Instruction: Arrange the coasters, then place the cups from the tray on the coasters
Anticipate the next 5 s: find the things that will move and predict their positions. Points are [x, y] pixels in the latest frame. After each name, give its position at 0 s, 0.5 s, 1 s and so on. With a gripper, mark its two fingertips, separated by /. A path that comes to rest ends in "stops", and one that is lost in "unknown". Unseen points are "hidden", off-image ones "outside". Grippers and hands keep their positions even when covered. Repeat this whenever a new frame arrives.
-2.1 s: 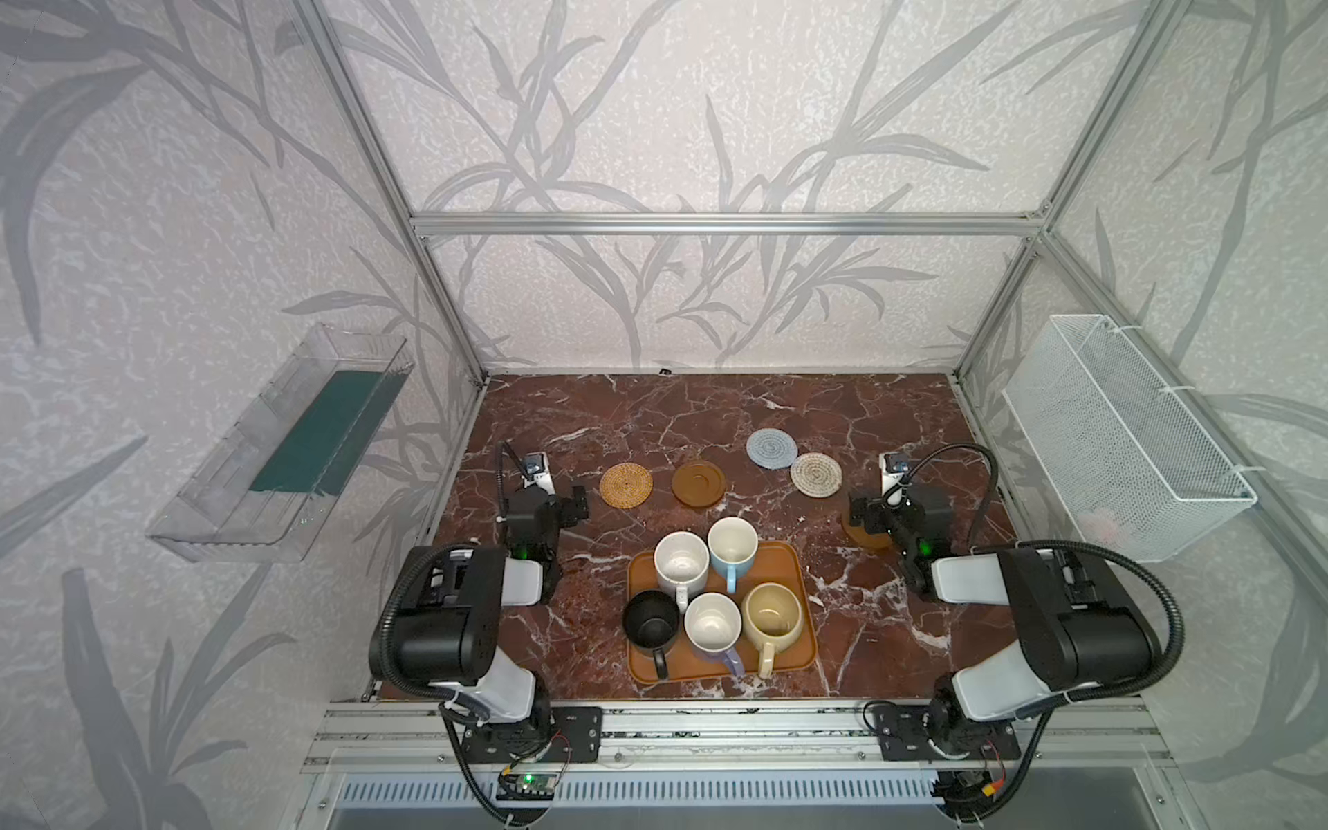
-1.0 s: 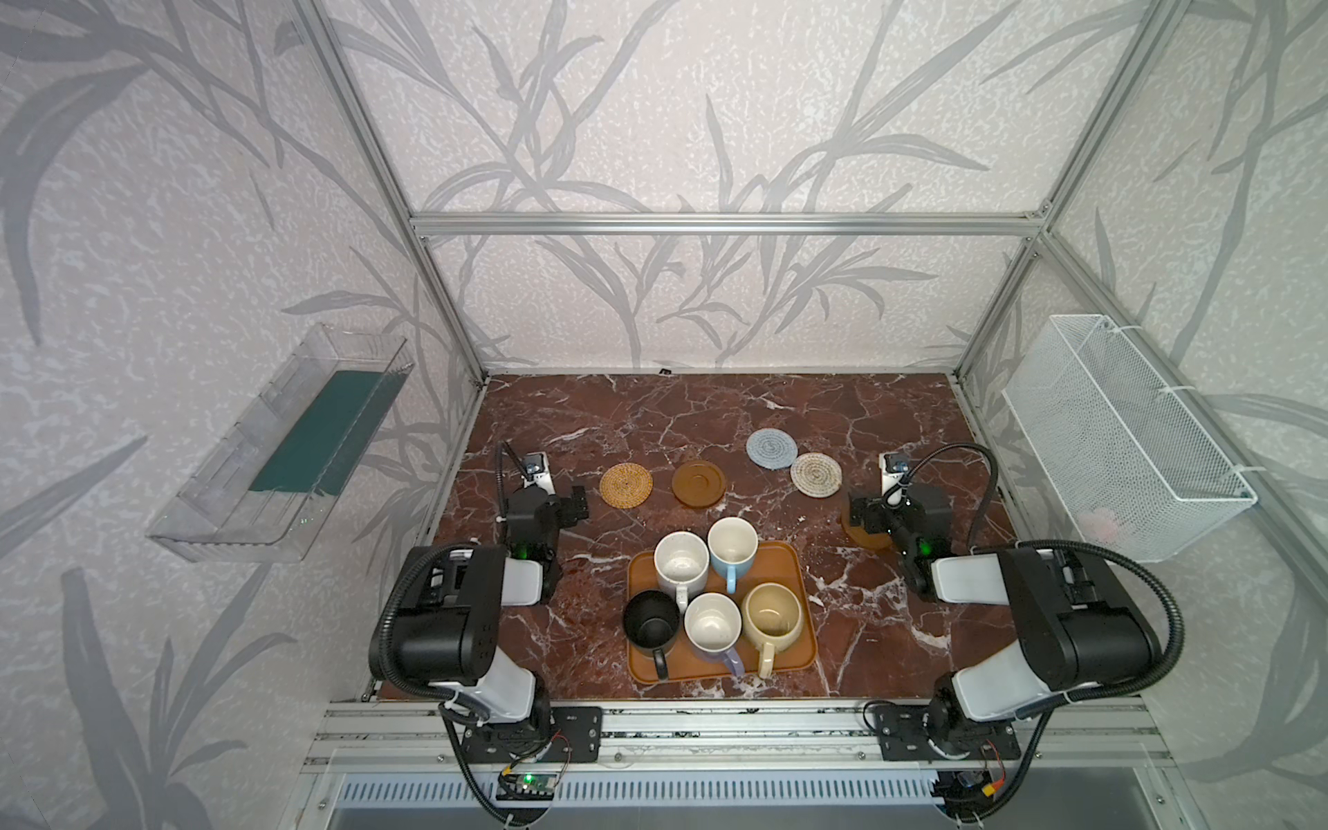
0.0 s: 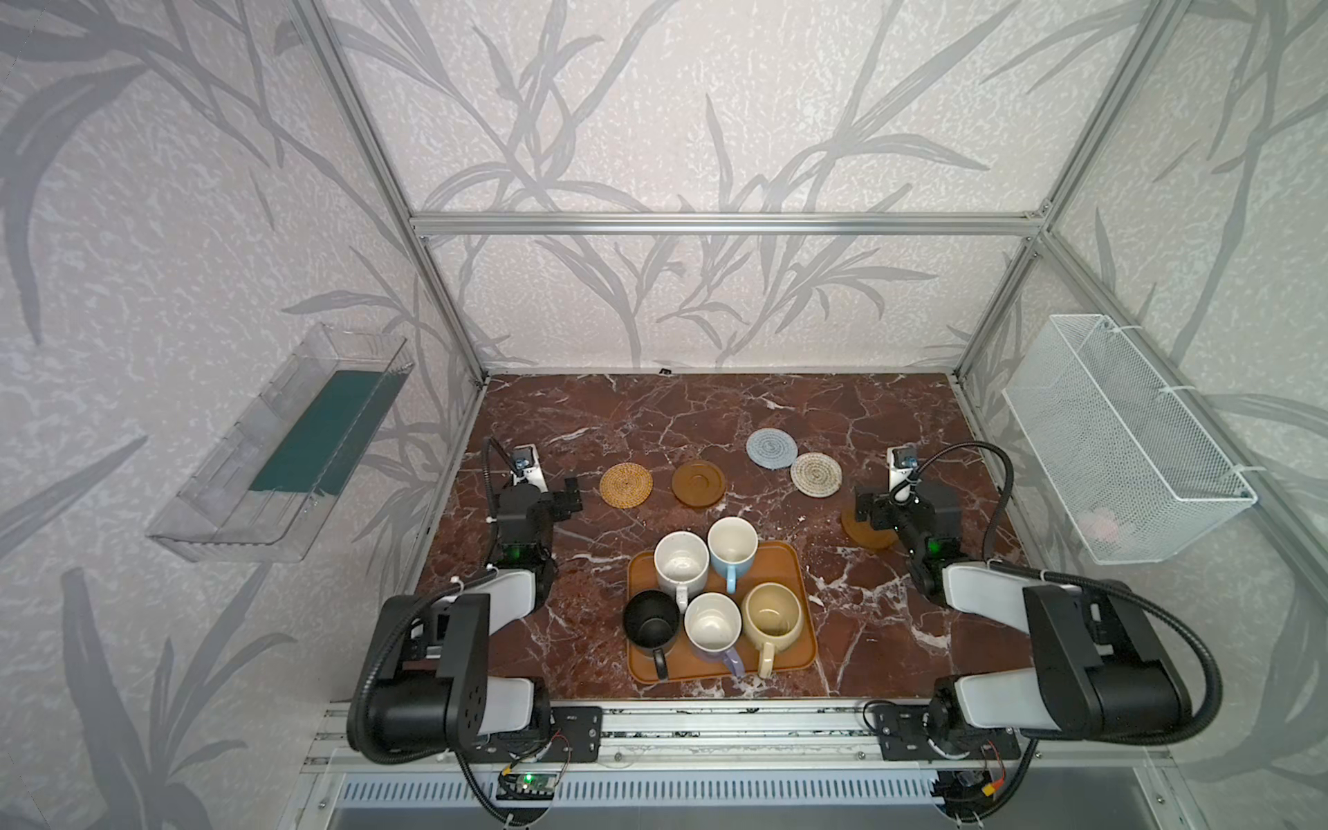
robot's left gripper: [513, 479]/[566, 470] [510, 445]/[562, 428] [577, 430]/[626, 417] [601, 458]/[641, 450] [609, 481]/[640, 477] [592, 492]/[621, 489] [583, 497]/[612, 494] [620, 448]/[656, 444] [670, 472]/[698, 473] [664, 479]/[683, 481] [648, 482]/[667, 485]
robot's right gripper: [856, 483]/[906, 477] [859, 458]/[910, 454] [794, 448]/[843, 436] [745, 453]/[790, 441] [728, 470]/[771, 457] [724, 472]/[767, 459] [716, 473]/[759, 460] [725, 462]/[768, 451] [745, 459]/[789, 450] stops

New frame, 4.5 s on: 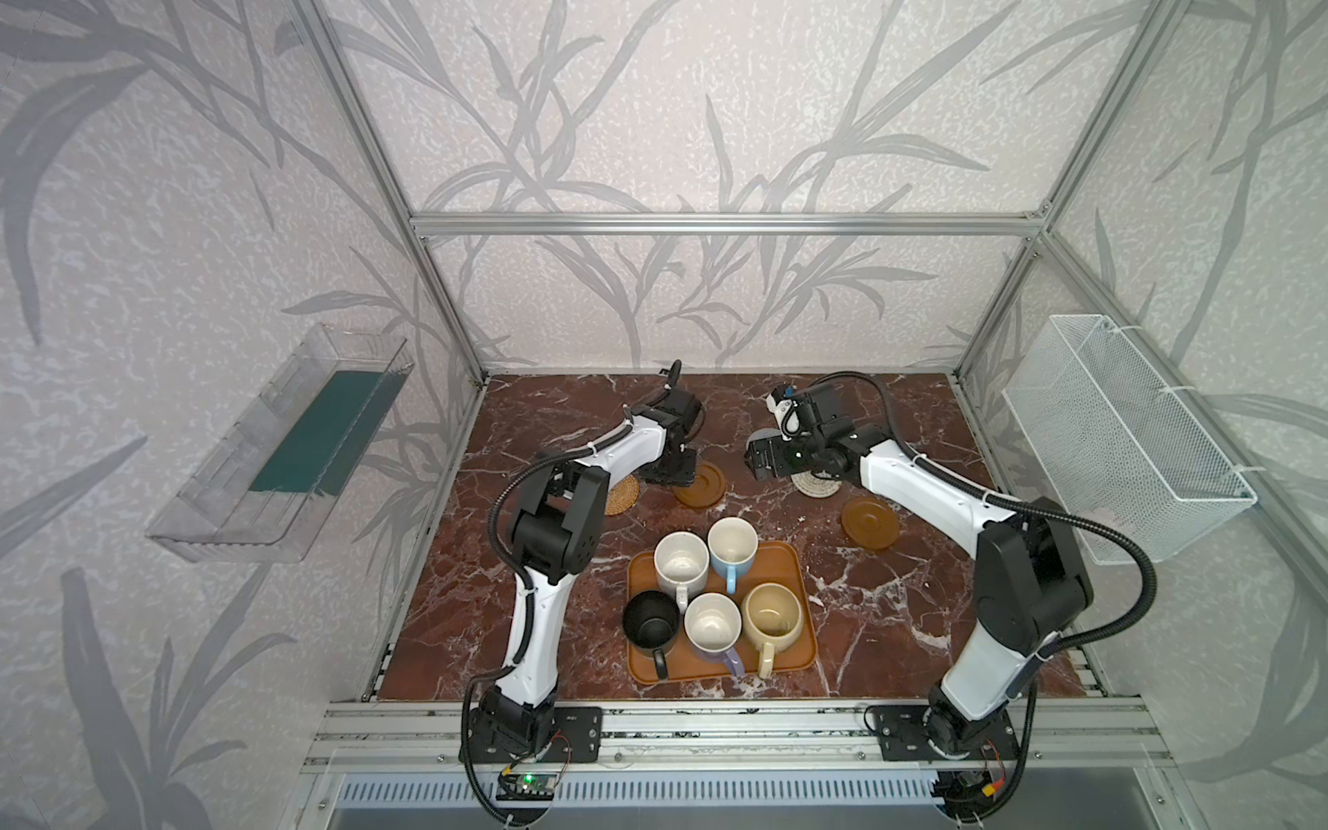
light blue coaster: [772, 448] [772, 448] [772, 448] [772, 448] [772, 448] [772, 448] [772, 448] [771, 450] [764, 459] [756, 478] [757, 479]
robot's left gripper: [664, 479]/[683, 481] [648, 482]/[667, 485] [641, 482]/[660, 484] [646, 482]/[668, 484] [635, 485]/[654, 487] [638, 472]/[661, 472] [647, 455]/[692, 449] [669, 457]/[710, 447] stops
robot's right gripper: [745, 460]/[788, 451] [744, 461]/[787, 452] [743, 461]/[786, 453] [743, 464]/[786, 456] [743, 466]/[786, 458] [744, 447]/[787, 440] [755, 449]/[778, 443] [758, 459]/[775, 454] [748, 470]/[761, 465] [744, 493]/[757, 488] [743, 487]/[758, 481]

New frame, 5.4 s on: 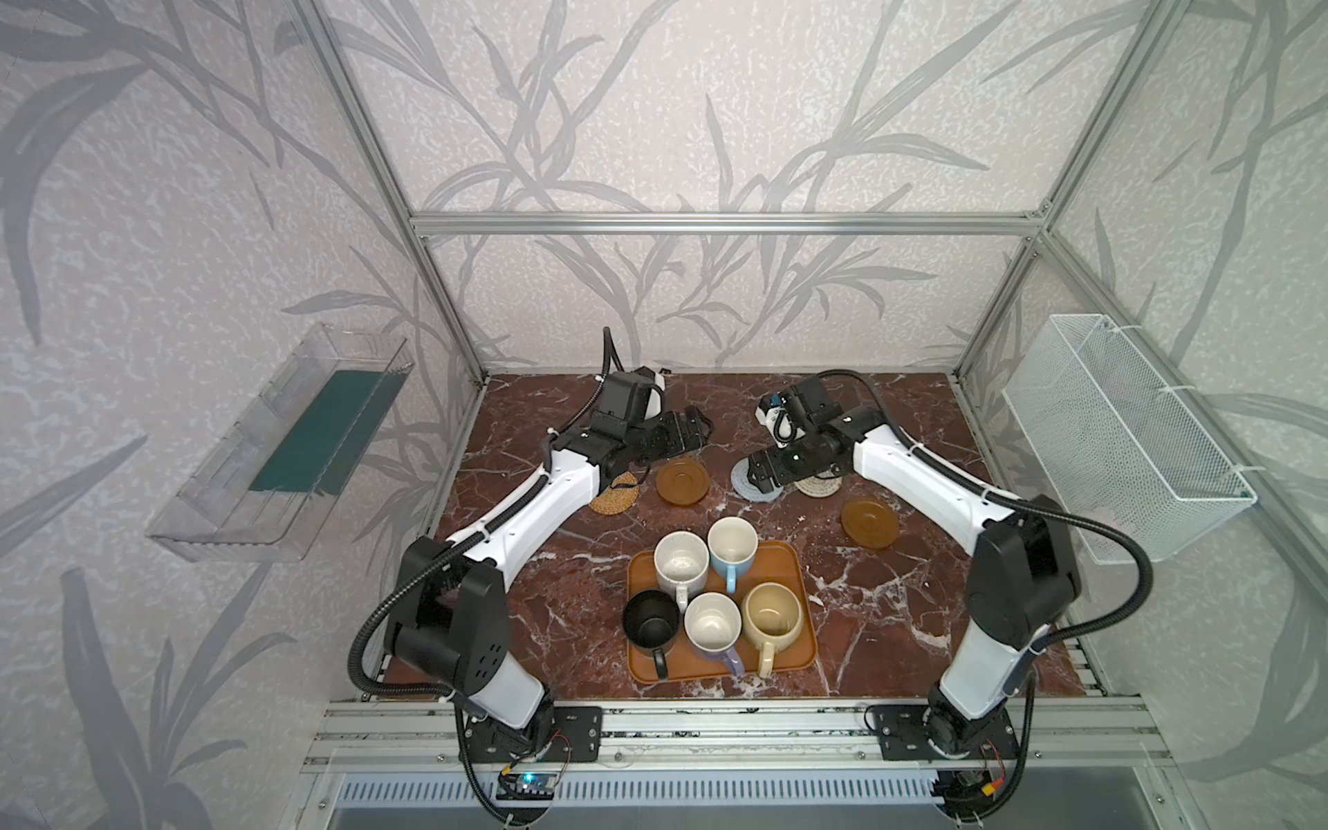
robot's left gripper: [672, 442]/[714, 427] [691, 379]/[736, 362] [721, 423]/[763, 415] [724, 427]/[765, 422] [723, 426]/[764, 422] [723, 427]/[764, 423] [718, 422]/[762, 419] [724, 426]/[767, 423] [756, 435]/[796, 436] [767, 448]/[806, 451] [764, 447]/[804, 450]
robot's right gripper: [747, 480]/[788, 466] [795, 465]/[842, 460] [804, 470]/[829, 469] [804, 477]/[820, 476] [799, 489]/[813, 487] [801, 479]/[824, 476] [831, 482]/[884, 478] [843, 506]/[888, 513] [862, 517]/[909, 524] [869, 527]/[904, 532] [872, 516]/[900, 520]

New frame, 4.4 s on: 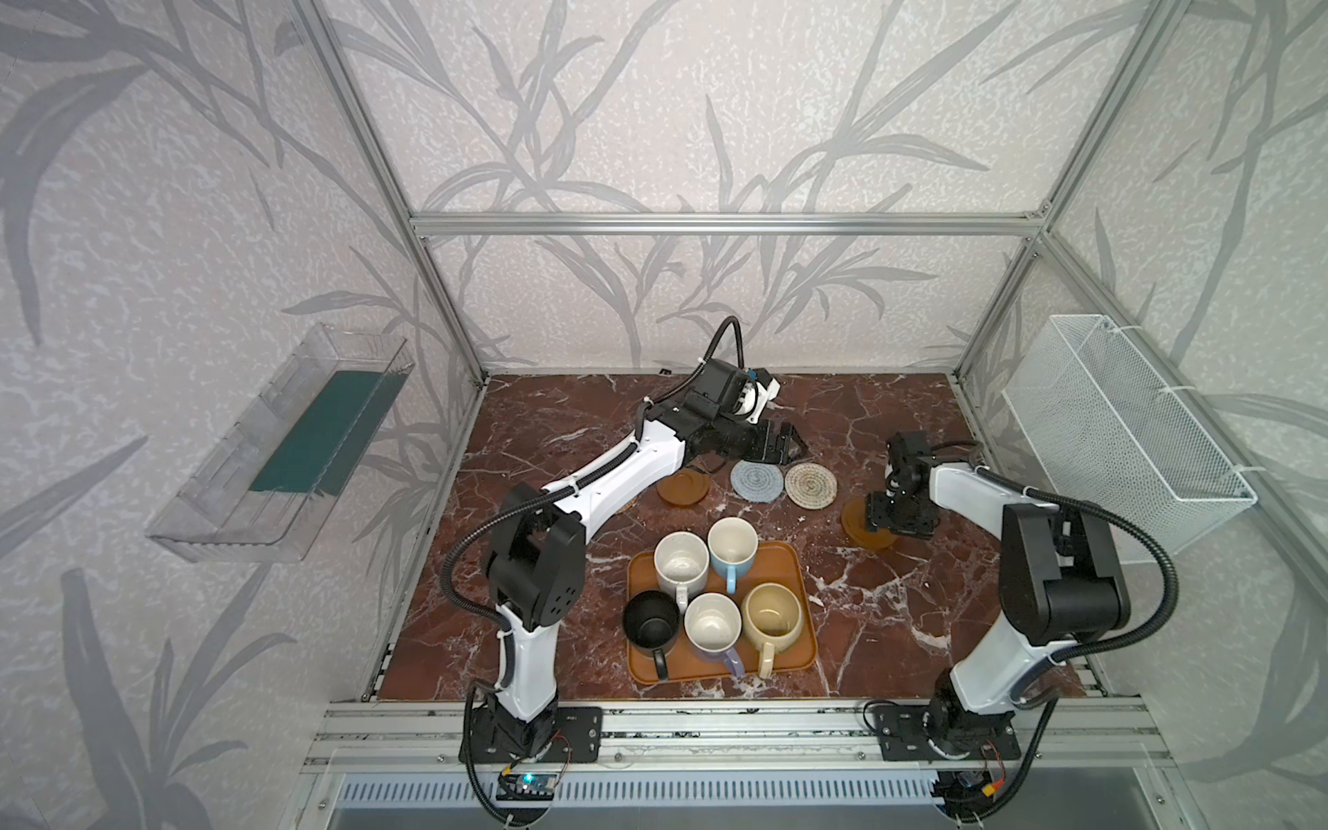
brown wooden coaster: [869, 523] [869, 510] [869, 497] [869, 490] [869, 490] [869, 490] hidden hidden hidden hidden hidden
robot's left gripper: [767, 447]/[806, 450] [764, 447]/[805, 451] [762, 446]/[802, 449] [755, 446]/[796, 449] [738, 438]/[781, 438] [692, 434]/[741, 432] [650, 521]/[696, 522] [659, 569]/[694, 575] [668, 588]/[696, 594] stops
robot's right gripper: [869, 527]/[904, 533] [872, 521]/[902, 526] [872, 495]/[899, 499] [871, 487]/[897, 491] [869, 475]/[901, 479] [845, 453]/[898, 454] [782, 511]/[825, 498] [770, 531]/[812, 517] [764, 535]/[805, 524] stops

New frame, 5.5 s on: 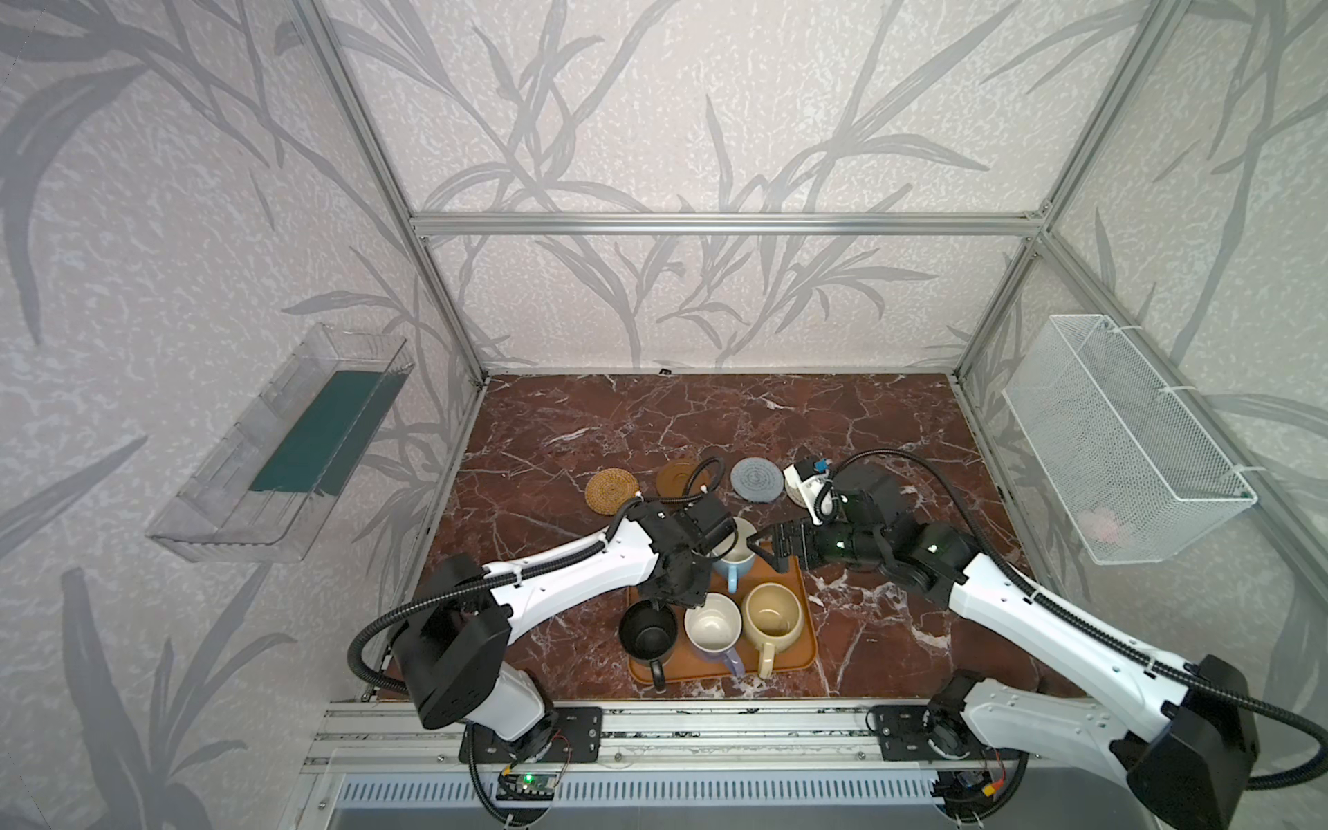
robot's left gripper: [672, 593]/[690, 597] [673, 598]/[687, 601] [672, 596]/[682, 598] [674, 562]/[684, 564] [648, 533]/[658, 534] [624, 496]/[634, 496] [611, 485]/[621, 486] [602, 488]/[611, 489] stops
robot's right gripper: [747, 544]/[786, 534] [747, 545]/[785, 534] [746, 546]/[784, 535] [743, 542]/[779, 527] [727, 546]/[763, 527] [686, 510]/[725, 493] [654, 497]/[693, 479] [644, 482]/[681, 465] stops

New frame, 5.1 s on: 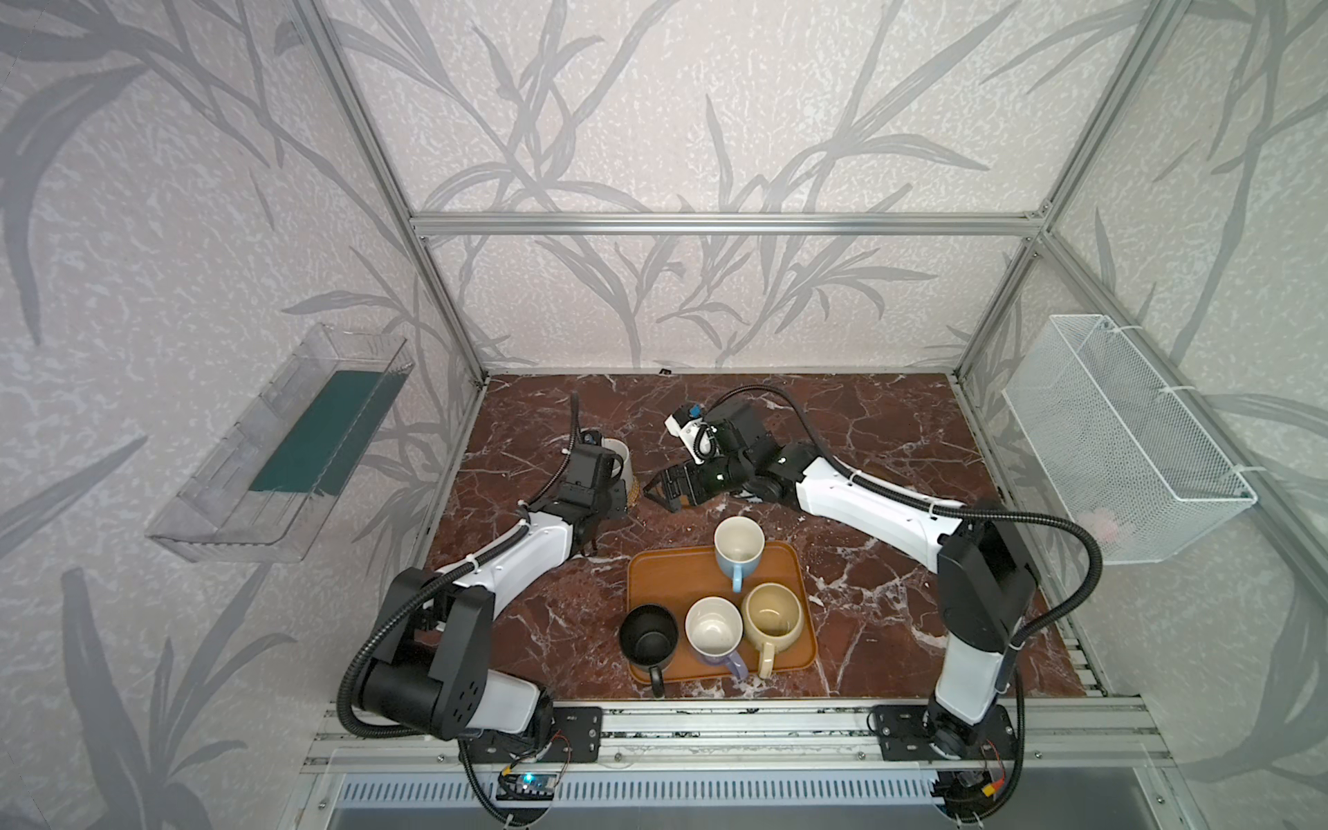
robot's left gripper: [600, 490]/[608, 489] [595, 497]/[608, 496] [578, 506]/[616, 502] [576, 487]/[626, 472] [620, 482]/[660, 462] [660, 502]/[692, 479] [669, 509]/[700, 484] [672, 506]/[702, 481] [662, 511]/[692, 485] [654, 514]/[687, 489] [661, 505]/[690, 481]
robot's right gripper: [645, 492]/[682, 476] [648, 499]/[685, 483] [650, 500]/[688, 485] [694, 491]/[740, 467] [732, 517]/[781, 497] [729, 560]/[780, 537] [724, 576]/[769, 555] [728, 576]/[762, 562] [734, 575]/[760, 565] [741, 572]/[755, 567] [742, 563]/[749, 560]

